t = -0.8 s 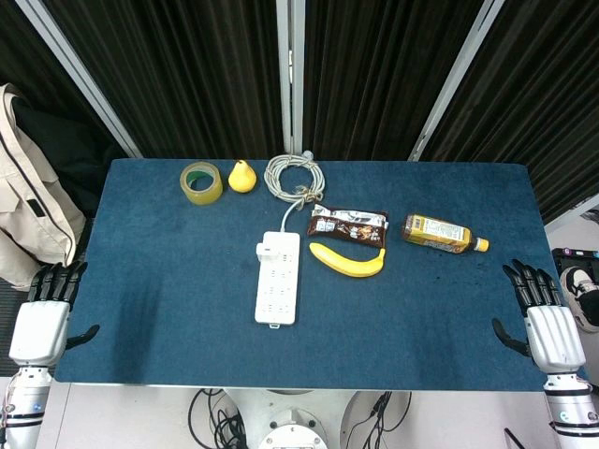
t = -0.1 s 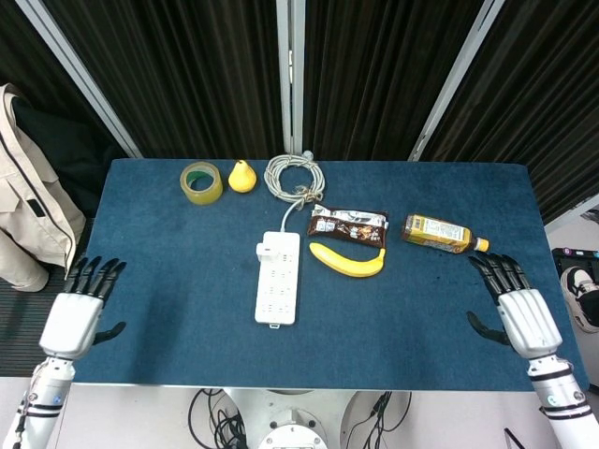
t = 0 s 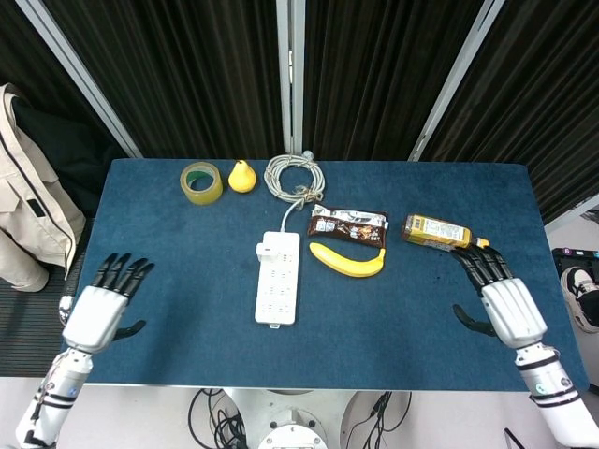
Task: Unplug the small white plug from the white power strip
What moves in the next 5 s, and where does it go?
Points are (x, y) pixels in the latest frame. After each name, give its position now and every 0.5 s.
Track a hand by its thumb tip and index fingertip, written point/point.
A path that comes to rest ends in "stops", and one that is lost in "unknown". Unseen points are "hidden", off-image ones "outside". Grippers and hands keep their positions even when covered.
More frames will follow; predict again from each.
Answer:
small white plug: (266, 252) (266, 252) (266, 252) (266, 252) hidden hidden hidden hidden (267, 253) (263, 251) (255, 247)
left robot hand: (145, 322)/(153, 265) (230, 332)/(262, 296) (253, 335)/(287, 305) (253, 338)/(284, 307) (255, 339)/(283, 308) (258, 340)/(284, 307) (260, 338)/(285, 306) (261, 338)/(286, 306) (261, 338)/(286, 306) stops
right robot hand: (455, 305)/(451, 251) (352, 280)/(328, 234) (301, 271)/(272, 233) (275, 261)/(253, 235) (267, 259)/(252, 241) (265, 259)/(253, 244) (264, 258)/(252, 245) (265, 258)/(253, 244) (267, 260)/(254, 243) (262, 258)/(249, 242) (256, 256)/(241, 235)

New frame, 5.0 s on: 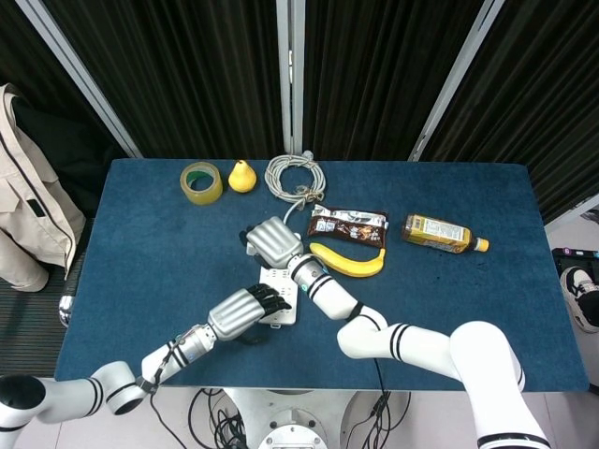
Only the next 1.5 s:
left robot hand: (263, 340)/(291, 307) (259, 337)/(286, 304) (242, 324)/(265, 288) (167, 292)/(172, 248)
right robot hand: (256, 256)/(241, 235) (238, 259)/(213, 223) (286, 246)/(262, 203) (428, 274)/(421, 225)

